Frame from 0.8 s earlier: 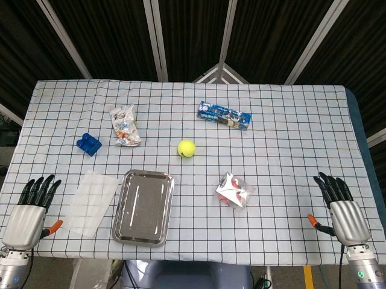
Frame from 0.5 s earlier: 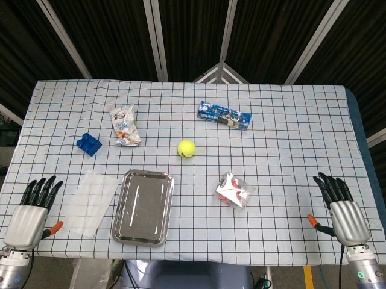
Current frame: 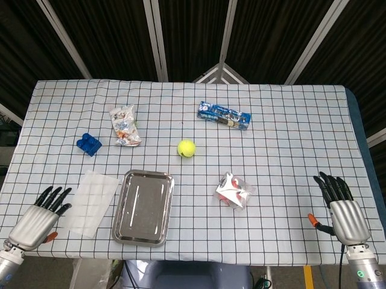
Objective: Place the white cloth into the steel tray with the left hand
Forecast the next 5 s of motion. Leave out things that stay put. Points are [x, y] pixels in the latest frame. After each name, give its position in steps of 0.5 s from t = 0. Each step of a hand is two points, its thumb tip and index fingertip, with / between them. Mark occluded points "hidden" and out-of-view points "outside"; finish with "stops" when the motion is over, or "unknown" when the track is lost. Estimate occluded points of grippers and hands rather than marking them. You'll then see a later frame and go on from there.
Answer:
white cloth: [91, 204] [91, 204] [91, 204] [92, 203] [95, 199] [99, 195] [108, 189] [133, 190] [147, 199] [148, 207] [149, 209]
left robot hand: [57, 234]/[71, 205] [59, 228]/[73, 208] [64, 223]/[77, 210] [73, 220]/[84, 210] [80, 218]/[87, 212] [82, 213]/[87, 207] [98, 192]/[104, 185] [129, 195]/[135, 189] [139, 217]/[144, 213] [135, 230]/[141, 226] [134, 231]/[139, 227]

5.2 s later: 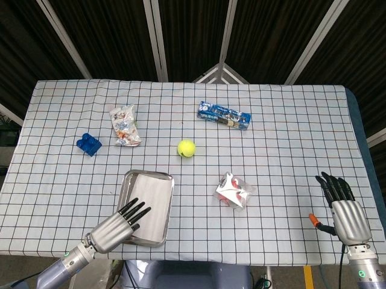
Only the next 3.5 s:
left robot hand: [133, 230]/[139, 226] [128, 232]/[141, 220] [116, 234]/[133, 213] [116, 228]/[134, 206] [128, 222]/[145, 202] [135, 221]/[151, 201] [135, 221]/[151, 202] [132, 223]/[149, 203]

